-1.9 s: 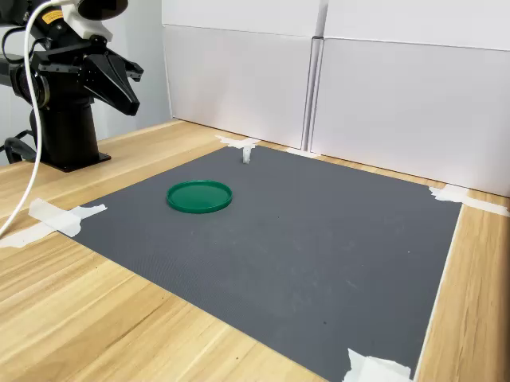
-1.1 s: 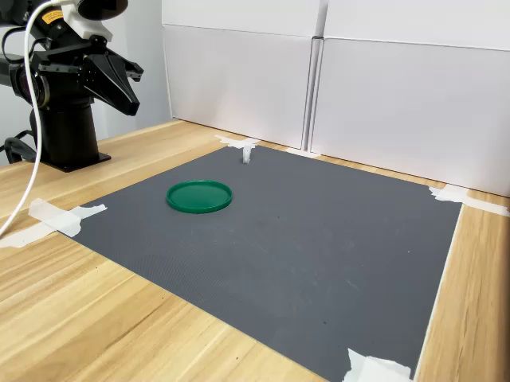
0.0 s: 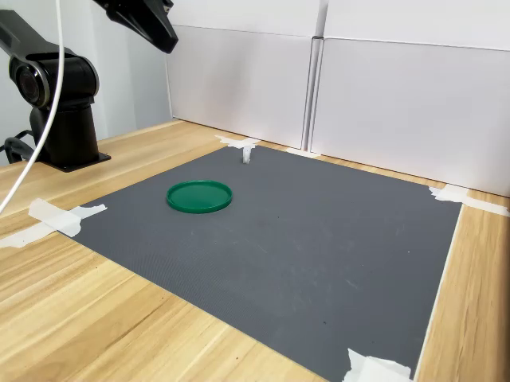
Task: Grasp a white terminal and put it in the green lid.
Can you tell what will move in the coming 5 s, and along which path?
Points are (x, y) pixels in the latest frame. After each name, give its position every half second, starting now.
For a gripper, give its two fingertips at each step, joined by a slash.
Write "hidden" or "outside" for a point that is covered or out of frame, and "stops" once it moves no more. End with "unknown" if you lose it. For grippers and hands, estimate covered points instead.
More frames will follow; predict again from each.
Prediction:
white terminal: (246, 154) (246, 154) (246, 154) (246, 154) (246, 154) (246, 154) (246, 154) (246, 154) (246, 154) (244, 150) (240, 138)
gripper: (175, 47)/(175, 47) (229, 47)/(229, 47) (271, 45)/(271, 45) (274, 62)/(275, 62) (260, 72)/(289, 67) (241, 93)/(278, 94) (223, 125)/(260, 129) (227, 147)/(262, 155) (231, 152)/(261, 160) (242, 155)/(248, 156) (240, 128)/(246, 129)

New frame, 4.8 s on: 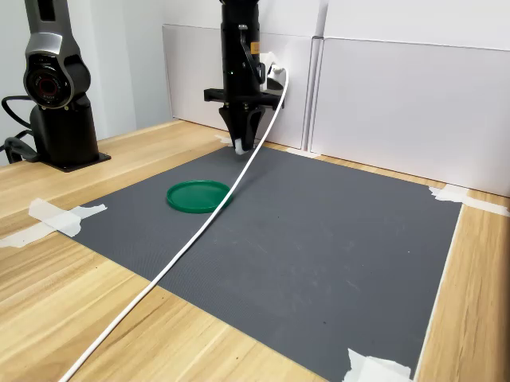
white terminal: (241, 146) (237, 127) (231, 114) (216, 119) (201, 123) (191, 151) (186, 171) (187, 182) (189, 187) stops
gripper: (242, 144)/(248, 145) (239, 127)/(244, 128) (225, 117)/(227, 119) (202, 109)/(203, 110) (209, 118)/(211, 119) (193, 154)/(195, 155) (188, 174)/(188, 177) (188, 181)/(189, 185) (202, 169)/(206, 179) (233, 93)/(233, 91) outside

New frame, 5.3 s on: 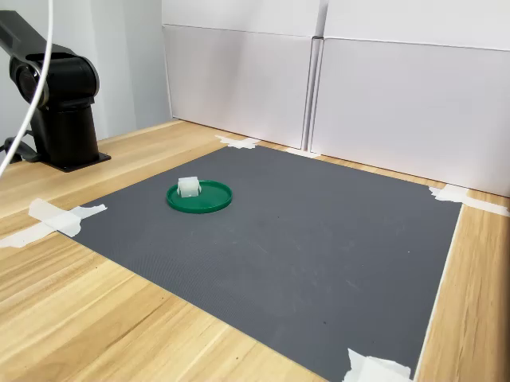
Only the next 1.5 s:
gripper: outside (140, 55)/(139, 55) (131, 90)/(131, 90) (127, 86)/(127, 86)

